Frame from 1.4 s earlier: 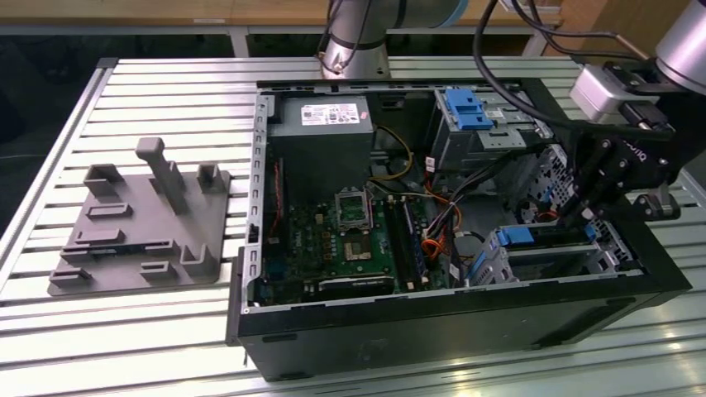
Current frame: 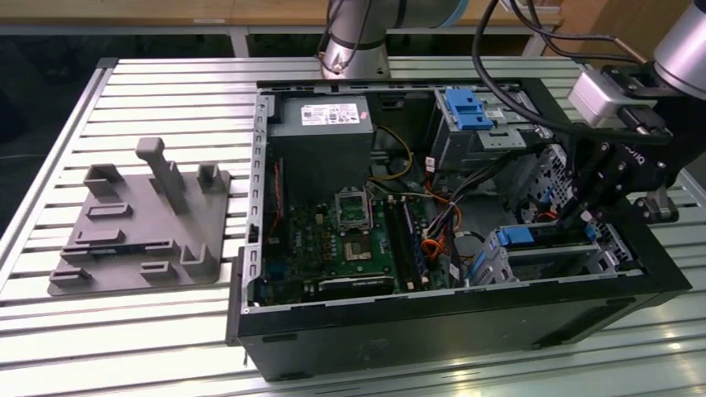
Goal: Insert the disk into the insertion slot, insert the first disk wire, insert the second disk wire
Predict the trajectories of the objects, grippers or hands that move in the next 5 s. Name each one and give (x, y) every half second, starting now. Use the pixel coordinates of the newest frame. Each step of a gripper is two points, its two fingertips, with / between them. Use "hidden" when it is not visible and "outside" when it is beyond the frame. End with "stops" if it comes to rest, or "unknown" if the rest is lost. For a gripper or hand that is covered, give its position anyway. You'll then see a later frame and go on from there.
gripper: (566, 222)/(569, 227) (566, 223)/(569, 228) (565, 223)/(568, 228) (565, 224)/(568, 229) (564, 224)/(567, 230) (563, 225)/(566, 230) (562, 226)/(565, 231) (561, 221)/(569, 233) (569, 209)/(579, 224) (580, 196)/(591, 211) (584, 191)/(596, 206)

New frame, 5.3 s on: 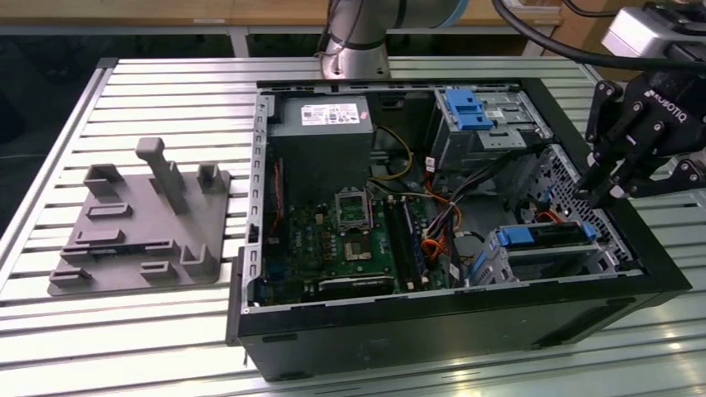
gripper: (585, 190)/(596, 206) (585, 190)/(597, 205) (585, 189)/(597, 205) (581, 183)/(592, 198) (571, 171)/(582, 186) (556, 175)/(566, 189) (549, 177)/(559, 191) (546, 180)/(555, 194) (545, 184)/(555, 198) (546, 189)/(556, 203) (545, 194)/(555, 208)

